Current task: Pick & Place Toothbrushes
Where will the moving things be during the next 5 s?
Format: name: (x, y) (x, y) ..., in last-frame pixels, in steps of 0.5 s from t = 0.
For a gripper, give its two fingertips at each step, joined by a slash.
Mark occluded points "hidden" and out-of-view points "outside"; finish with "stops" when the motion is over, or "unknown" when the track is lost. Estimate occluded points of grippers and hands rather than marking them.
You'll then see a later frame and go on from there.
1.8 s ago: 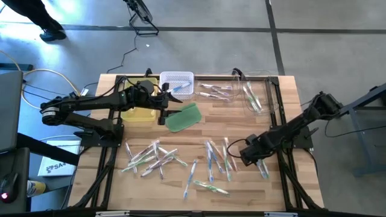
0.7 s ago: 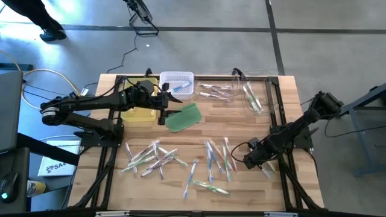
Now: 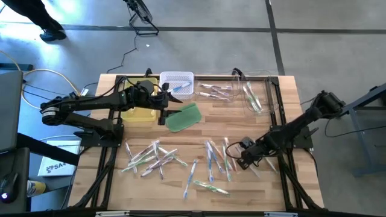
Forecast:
blue wrapped toothbrush: (247, 161) (242, 148) (228, 132) (214, 115) (210, 113) stops
robot's left gripper: (183, 103)/(182, 111) (183, 103)/(182, 111) (184, 97)/(185, 105) (198, 102)/(197, 110) (205, 109)/(204, 117) (208, 108)/(207, 116) (210, 110)/(208, 118) (209, 111)/(208, 118) (212, 112)/(211, 120) (212, 114)/(211, 117) (211, 117)/(211, 118)
robot's right gripper: (244, 160)/(244, 160) (239, 146)/(239, 146) (220, 127)/(220, 127) (210, 116)/(210, 115) (208, 114)/(208, 114) (207, 116)/(207, 115) stops

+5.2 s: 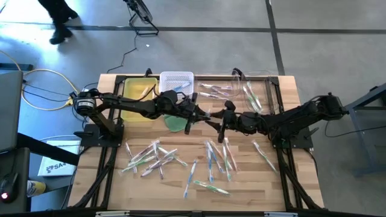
blue wrapped toothbrush: (207, 115) (204, 109) (194, 96) (183, 83) (177, 79) (177, 85) (176, 88) stops
robot's left gripper: (211, 118)/(211, 119) (207, 109)/(207, 110) (198, 87)/(198, 88) (182, 73)/(182, 73) (182, 79)/(182, 79) (181, 80)/(182, 82) (183, 74)/(185, 79) (184, 74)/(186, 78) (186, 73)/(189, 78) (189, 82)/(191, 89) (167, 94)/(169, 101)
robot's right gripper: (205, 121)/(207, 115) (217, 123)/(219, 113) (222, 125)/(223, 123) (222, 125)/(222, 125) stops

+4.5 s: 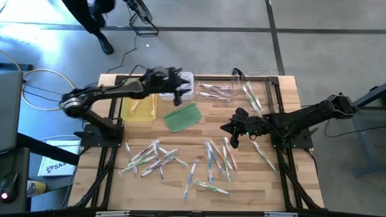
robot's left gripper: (189, 82)/(191, 89) (167, 94)/(169, 101) (162, 96)/(163, 104) stops
robot's right gripper: (220, 128)/(220, 128) (220, 126)/(220, 126) (221, 128)/(221, 128) (236, 133)/(236, 133) (255, 147)/(255, 146) (255, 146)/(255, 146) (257, 147)/(257, 146) (256, 150)/(258, 146) (256, 151)/(259, 144) (259, 154)/(263, 148) (260, 152)/(261, 149)

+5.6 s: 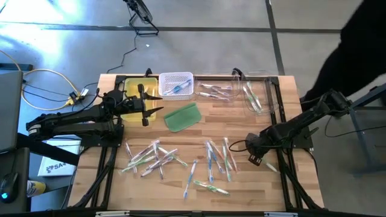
green wrapped toothbrush: (262, 159) (249, 143) (249, 114) (252, 98) stops
robot's right gripper: (255, 153)/(255, 153) (240, 139)/(240, 138) (239, 109)/(239, 109) (247, 84)/(247, 84) (249, 83)/(249, 83) (252, 88)/(252, 87) (253, 88)/(256, 85) (248, 85)/(249, 85) (246, 106)/(246, 106) (232, 111)/(232, 111) (227, 122)/(227, 122)

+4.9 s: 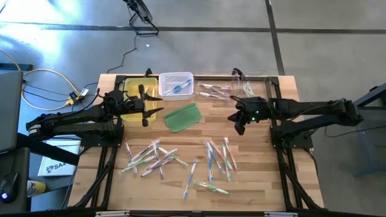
orange wrapped toothbrush: (231, 154) (231, 154) (231, 154) (231, 154) (231, 154) (231, 154) (231, 154) (232, 153) (234, 149) (232, 130) (217, 109)
robot's right gripper: (228, 119)/(228, 119) (230, 133)/(230, 133) (233, 144)/(233, 144) (237, 153)/(238, 153) (239, 160)/(239, 160) (234, 160)/(237, 157) (233, 164)/(236, 161) (235, 163)/(237, 162) (238, 158)/(238, 158) (236, 139)/(236, 139) (219, 117)/(219, 117)

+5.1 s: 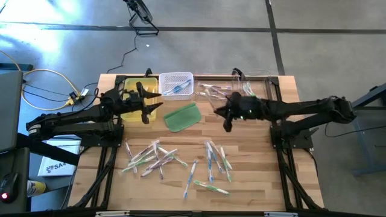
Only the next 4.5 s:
orange wrapped toothbrush: (212, 103) (205, 103) (199, 104) (194, 104) (194, 104) (194, 104) (194, 104) (194, 104) (194, 105) (188, 98)
robot's left gripper: (162, 94)/(163, 102) (168, 95)/(169, 101) (176, 96)/(177, 102) (188, 93)/(189, 100) (196, 95)/(197, 101) (197, 97)/(197, 104) (197, 99)/(197, 103) (197, 101)/(197, 101) (196, 102)/(196, 103) (189, 94)/(189, 95)
robot's right gripper: (214, 111)/(214, 111) (201, 109)/(201, 109) (195, 109)/(195, 108) (195, 109)/(195, 108) (195, 109)/(195, 109) (195, 108)/(195, 108) (195, 108)/(195, 108) (195, 108)/(195, 108) (196, 113)/(197, 108) (208, 111)/(209, 104)

